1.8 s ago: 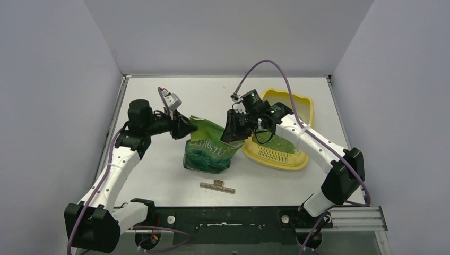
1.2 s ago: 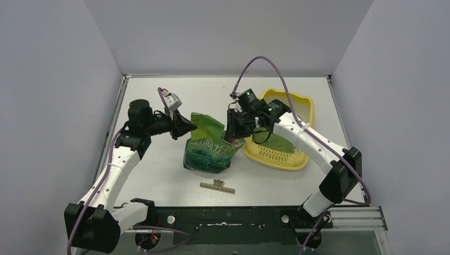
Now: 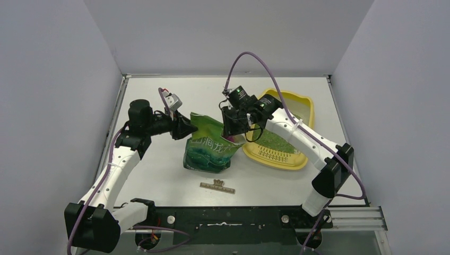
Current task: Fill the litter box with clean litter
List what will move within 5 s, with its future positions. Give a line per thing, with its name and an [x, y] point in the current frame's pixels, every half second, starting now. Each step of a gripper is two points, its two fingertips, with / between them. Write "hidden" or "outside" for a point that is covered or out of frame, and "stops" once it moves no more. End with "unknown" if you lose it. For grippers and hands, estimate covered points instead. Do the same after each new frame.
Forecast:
magenta plastic scoop: [229, 139] [226, 141] [223, 143] hidden hidden hidden [222, 136] [227, 135] [232, 135] [236, 136] [239, 137]
robot's left gripper: [195, 123]/[198, 127] [193, 121]/[200, 131] [197, 128]/[198, 129] [198, 129]/[199, 130] [200, 131]/[201, 131] [201, 130]/[202, 131] [209, 123]/[210, 124] [203, 128]/[203, 128] stops
robot's right gripper: [225, 136]/[230, 135] [218, 142]/[223, 141] [220, 142]/[225, 140] [216, 143]/[221, 142] [219, 140]/[224, 141] [218, 135]/[221, 138] [230, 127]/[232, 130] [234, 130]/[236, 134] [240, 129]/[241, 133] [242, 130]/[244, 133] [246, 133]/[247, 137]

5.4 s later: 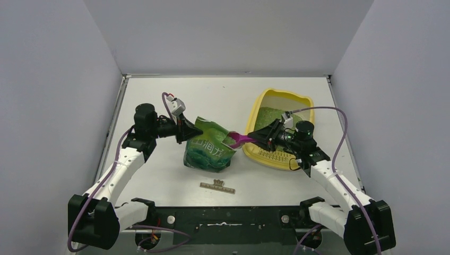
magenta plastic scoop: [240, 139] [243, 142] [244, 142] [245, 142] [246, 140] [249, 140] [253, 138] [257, 136] [267, 130] [283, 120] [296, 114]
robot's right gripper: [249, 135]/[249, 138] [251, 137]/[252, 140] [254, 138]/[255, 141] [254, 137]/[254, 141] [256, 136]/[256, 139] [262, 136]/[262, 139] [268, 135]/[268, 138] [272, 134]/[271, 137] [280, 129]/[280, 133] [298, 119]/[297, 123] [309, 115]/[309, 119]

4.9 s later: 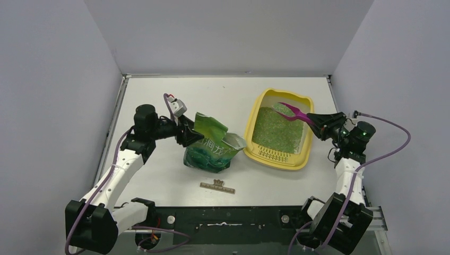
magenta plastic scoop: [296, 114] [295, 111] [295, 108] [299, 105] [303, 109] [297, 120] [289, 129] [288, 136] [292, 143] [304, 144] [296, 133]
robot's left gripper: [199, 126]/[204, 135] [185, 118]/[199, 130] [164, 116]/[184, 125] [151, 123]/[174, 131] [153, 124]/[175, 131] [154, 124]/[175, 131] stops
robot's right gripper: [308, 115]/[307, 119] [310, 115]/[311, 120] [306, 104]/[307, 109] [306, 102]/[308, 106] [317, 106]/[319, 111] [309, 121]/[310, 125] [291, 126]/[293, 130] [298, 132]/[300, 136] [300, 143]/[302, 147] [311, 140]/[314, 145] [316, 130]/[321, 133]

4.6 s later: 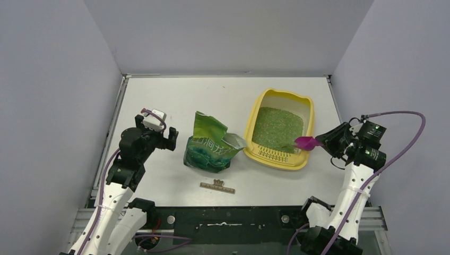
magenta plastic scoop: [309, 143] [292, 130] [275, 118] [262, 112] [278, 109] [267, 109] [249, 111] [243, 115] [240, 118] stops
yellow litter box: [279, 129] [279, 129] [278, 128] [272, 126] stops
robot's left gripper: [156, 123]/[177, 131] [156, 123]/[178, 131] [156, 122]/[178, 130] [156, 122]/[178, 130] [159, 121]/[181, 129] [192, 103]/[206, 116] [213, 107]/[223, 117] [226, 112]/[227, 113] [221, 114]/[222, 115] stops
robot's right gripper: [317, 138]/[321, 143] [312, 127]/[316, 130] [279, 112]/[283, 115] [267, 107]/[270, 110] [277, 109]/[281, 112] [281, 102]/[283, 103] [267, 108]/[268, 108] [262, 111]/[262, 111] [259, 121]/[260, 117] [257, 121]/[258, 119] [256, 122]/[256, 121]

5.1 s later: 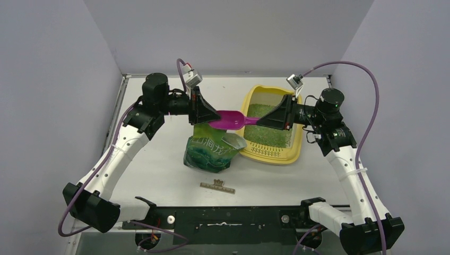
magenta plastic scoop: [238, 120] [238, 120] [239, 120] [249, 123] [247, 129] [244, 137] [239, 140] [233, 141] [233, 141] [232, 140] [229, 140]
robot's left gripper: [221, 115]/[222, 117] [221, 114]/[222, 115] [206, 106]/[209, 109] [187, 108]/[191, 110] [183, 119]/[194, 125] [196, 123]/[205, 131] [204, 127]/[208, 132] [205, 134]/[205, 135] [203, 135]/[204, 136] [202, 134]/[203, 135] [200, 132]/[204, 137]
robot's right gripper: [256, 122]/[256, 121] [255, 122]/[256, 122] [257, 123]/[258, 123] [261, 126]/[264, 126] [268, 135]/[271, 136] [258, 137]/[262, 139] [236, 143]/[240, 144] [234, 141]/[240, 142] [225, 145]/[230, 146] [232, 139]/[237, 140] [224, 144]/[229, 145]

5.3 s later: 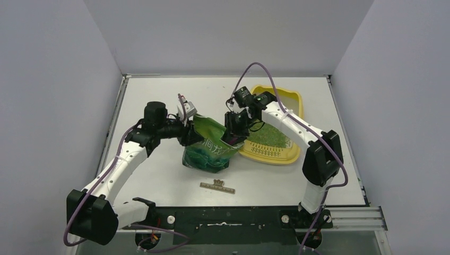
magenta plastic scoop: [228, 141] [226, 142] [225, 142] [224, 142] [223, 142] [221, 143] [220, 143] [219, 141] [219, 141] [219, 139] [223, 138]
robot's right gripper: [222, 145]/[228, 146] [219, 144]/[223, 146] [223, 137]/[227, 140] [224, 142]/[228, 143] [218, 144]/[222, 145] [216, 144]/[220, 145] [215, 141]/[218, 144] [217, 135]/[219, 138] [219, 135]/[221, 138] [225, 134]/[226, 137] [229, 135]/[230, 138]

